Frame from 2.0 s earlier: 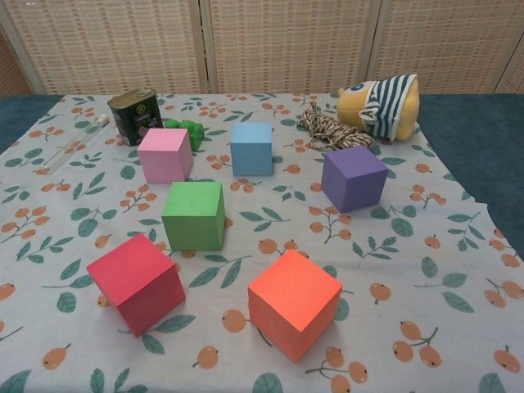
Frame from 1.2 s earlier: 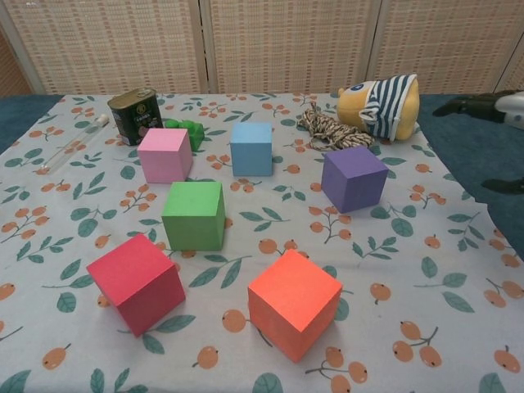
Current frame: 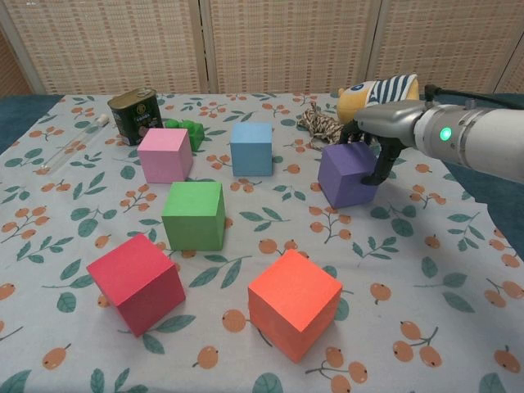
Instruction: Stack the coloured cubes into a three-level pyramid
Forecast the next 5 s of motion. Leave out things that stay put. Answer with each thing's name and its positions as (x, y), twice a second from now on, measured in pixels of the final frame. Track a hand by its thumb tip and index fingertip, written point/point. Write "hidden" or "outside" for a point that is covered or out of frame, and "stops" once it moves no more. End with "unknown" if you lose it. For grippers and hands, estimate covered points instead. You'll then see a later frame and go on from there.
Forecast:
purple cube: (349, 174) (322, 153) (273, 183) (256, 196) (251, 205) (249, 211) stops
right robot hand: (363, 181)/(341, 143) (337, 161)/(317, 120) (281, 189)/(267, 148) (264, 203)/(252, 161) (258, 214)/(247, 170) (256, 219)/(246, 175) (257, 224)/(242, 173) (266, 218)/(235, 155) (297, 226)/(237, 160) (345, 285)/(251, 222) (330, 316)/(238, 260)

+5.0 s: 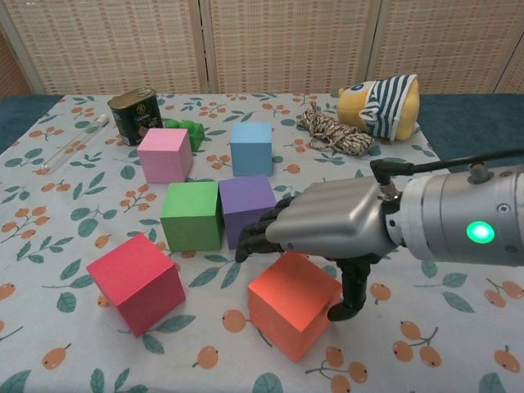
orange cube: (294, 304) (294, 253) (340, 176) (316, 190) (305, 197) (299, 202) (298, 206) stops
right robot hand: (330, 316)/(238, 260) (326, 264)/(269, 216) (364, 186)/(328, 139) (329, 198)/(306, 156) (315, 206)/(295, 164) (308, 210)/(289, 168) (305, 214)/(288, 171) (303, 212)/(281, 161) (314, 199)/(284, 140) (371, 227)/(338, 184) (356, 247)/(325, 201)

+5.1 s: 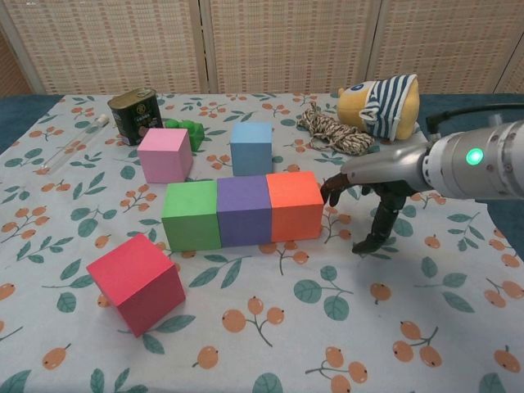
pink cube: (166, 156) (166, 156) (166, 156) (166, 156) (166, 156) (166, 156) (171, 145) (183, 137) (187, 139) (204, 157) (209, 164)
left robot hand: outside outside outside (129, 163)/(163, 107) (147, 158)/(173, 111) (158, 164)/(183, 121) (165, 153)/(188, 104) (173, 147)/(203, 88) (175, 150)/(212, 82) (193, 170)/(232, 99) (201, 177)/(236, 111)
right robot hand: (354, 250)/(323, 203) (369, 239)/(330, 189) (419, 212)/(370, 146) outside outside outside outside outside outside outside outside

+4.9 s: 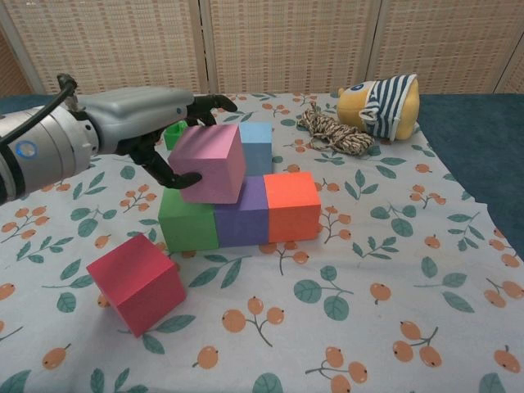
pink cube: (209, 164) (209, 168) (208, 170) (210, 173) (210, 173) (210, 171) (207, 174) stops
left robot hand: (201, 176)/(236, 110) (202, 181)/(237, 116) (201, 183)/(237, 118) (202, 186)/(240, 121) (203, 186)/(241, 121) (205, 183)/(243, 119) (207, 187)/(247, 122) (208, 184)/(249, 118) (184, 163)/(232, 87) (47, 180)/(82, 106) outside

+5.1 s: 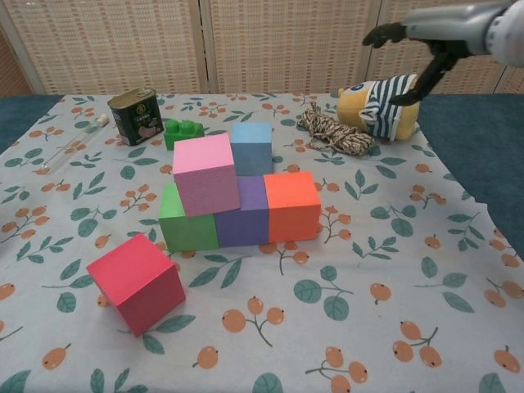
light blue cube: (251, 149) (251, 149) (251, 149) (251, 149) (249, 143) (257, 113) (310, 88) (327, 134) (295, 156) (272, 162) (265, 165)
right robot hand: (391, 101)/(364, 43) (283, 135)/(271, 89) (256, 152)/(248, 112) (254, 155)/(247, 122) (251, 149)/(247, 116) (262, 118)/(253, 82) (322, 92)/(297, 52) (340, 138)/(312, 99) (306, 160)/(281, 120) (282, 167)/(258, 126) (274, 172)/(251, 129)

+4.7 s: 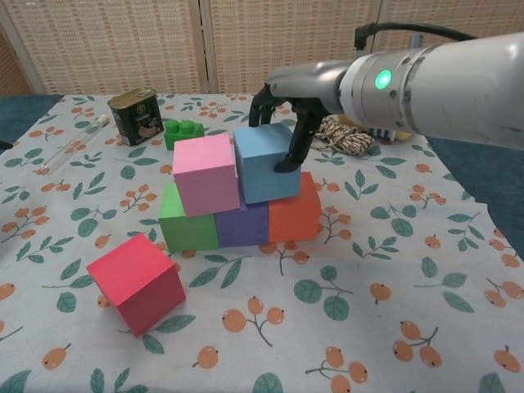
left robot hand: (0, 236)/(12, 146) (0, 237)/(13, 147) (0, 237)/(13, 148) (0, 237)/(12, 148) (0, 237)/(12, 146) (0, 234)/(12, 142) (0, 238)/(24, 144) (1, 268)/(57, 169) (34, 307)/(115, 211) (96, 318)/(179, 239) (114, 308)/(193, 242)
right robot hand: (276, 170)/(253, 127) (273, 173)/(250, 131) (272, 174)/(250, 132) (270, 170)/(248, 129) (273, 174)/(245, 129) (273, 149)/(235, 88) (313, 126)/(262, 44) (418, 117)/(363, 20) (489, 117)/(438, 19) (496, 127)/(442, 34) (506, 133)/(451, 42)

